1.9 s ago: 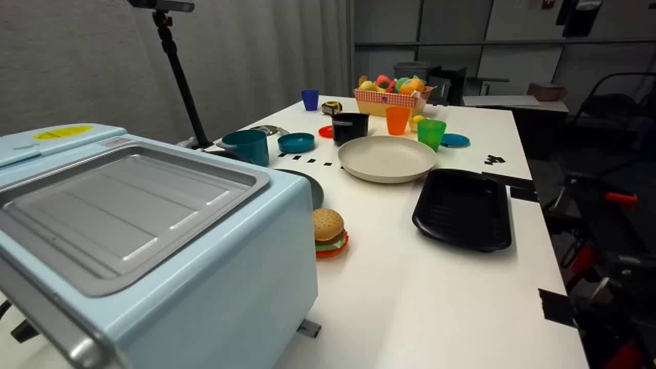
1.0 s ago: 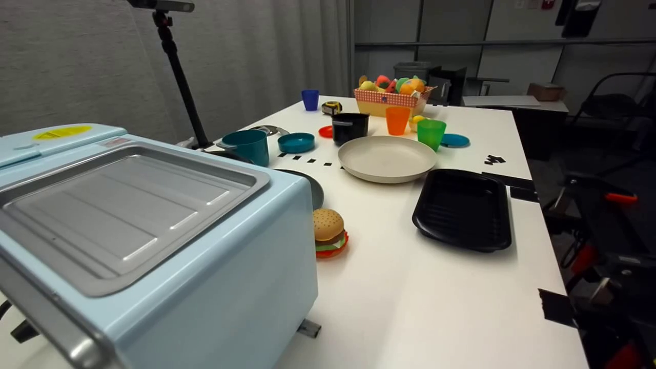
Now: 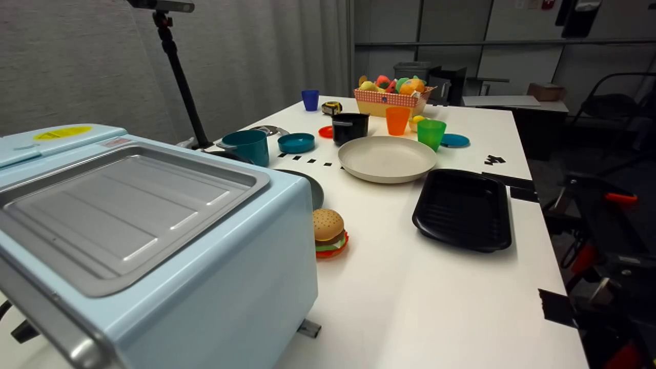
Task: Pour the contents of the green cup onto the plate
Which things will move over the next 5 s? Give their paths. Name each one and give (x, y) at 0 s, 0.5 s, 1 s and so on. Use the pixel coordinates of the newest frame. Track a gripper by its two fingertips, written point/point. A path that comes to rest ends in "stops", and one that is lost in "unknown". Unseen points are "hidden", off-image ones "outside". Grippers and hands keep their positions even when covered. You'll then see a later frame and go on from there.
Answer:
gripper: (566, 21)/(575, 33) (566, 21)/(575, 33) (566, 21)/(575, 33) (566, 21)/(575, 33) (566, 21)/(575, 33) (566, 21)/(575, 33) (566, 21)/(575, 33) (566, 21)/(575, 33) (566, 21)/(575, 33) (565, 21)/(574, 32) (543, 34)/(539, 48)

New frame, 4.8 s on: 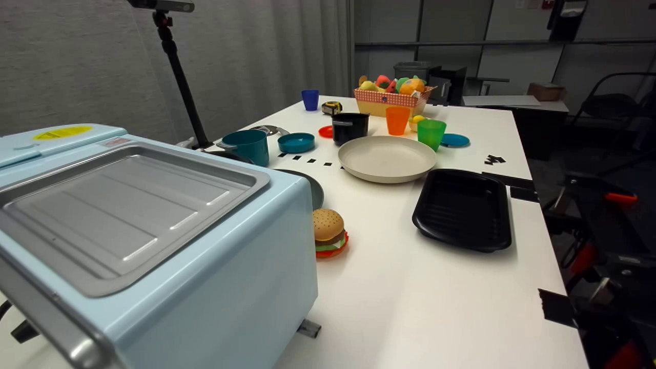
gripper: (557, 26)/(561, 38) (524, 47)/(510, 62) (506, 56)/(482, 70) (506, 57)/(483, 72) (502, 72)/(477, 88) (478, 82)/(457, 94) (470, 84)/(451, 95) (470, 86)/(452, 98) (466, 95)/(450, 108) (460, 105)/(450, 117) (449, 119)/(448, 130)

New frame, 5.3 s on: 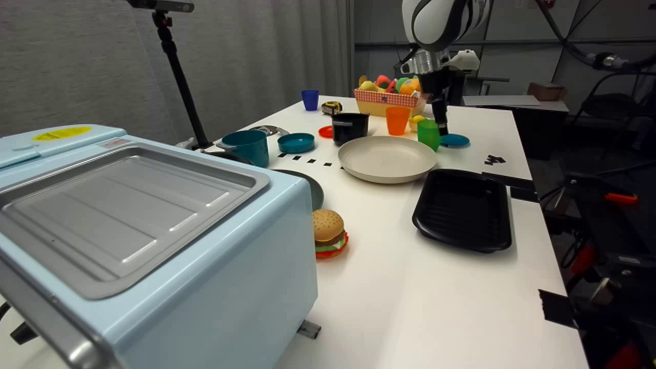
green plastic cup: (430, 134) (430, 135) (429, 135) (425, 124) (410, 103) (395, 100) (375, 100) (362, 84) (367, 65) (372, 54) (360, 35)
gripper: (444, 123)/(445, 134) (437, 126)/(439, 137) (435, 131)/(437, 140) (432, 120)/(432, 130) (416, 95)/(416, 104) (402, 97)/(400, 105) (383, 101)/(377, 111) (370, 87)/(359, 98) (376, 70)/(361, 79) (378, 59)/(362, 67) (362, 37)/(345, 43)

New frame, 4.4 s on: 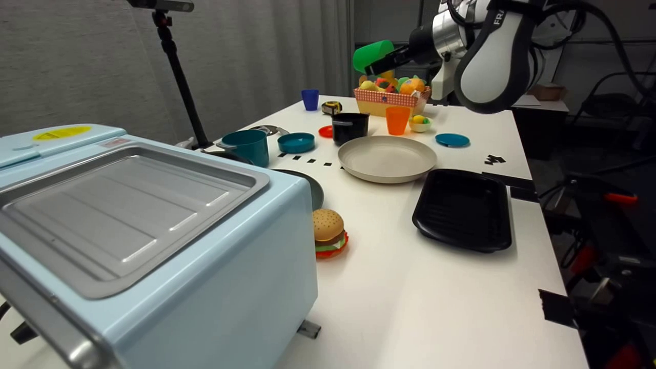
green plastic cup: (374, 57) (363, 39) (351, 20) (351, 16) (363, 29) (387, 59) (409, 87) (425, 113) (444, 135) stops
yellow toy fry: hidden hidden (357, 153) (361, 158) (366, 165) stops
yellow toy fry: hidden hidden (365, 136) (370, 147) (377, 161) stops
yellow toy fry: hidden hidden (373, 121) (377, 145) (382, 174) hidden hidden hidden hidden hidden hidden
gripper: (381, 63)/(365, 72) (364, 40)/(347, 46) (356, 23)/(337, 26) (353, 16)/(333, 17) (371, 41)/(352, 42) (397, 64)/(377, 65) (416, 91)/(397, 94) (439, 112)/(421, 118) (458, 131)/(440, 141) (456, 130)/(436, 141) (450, 125)/(430, 136)

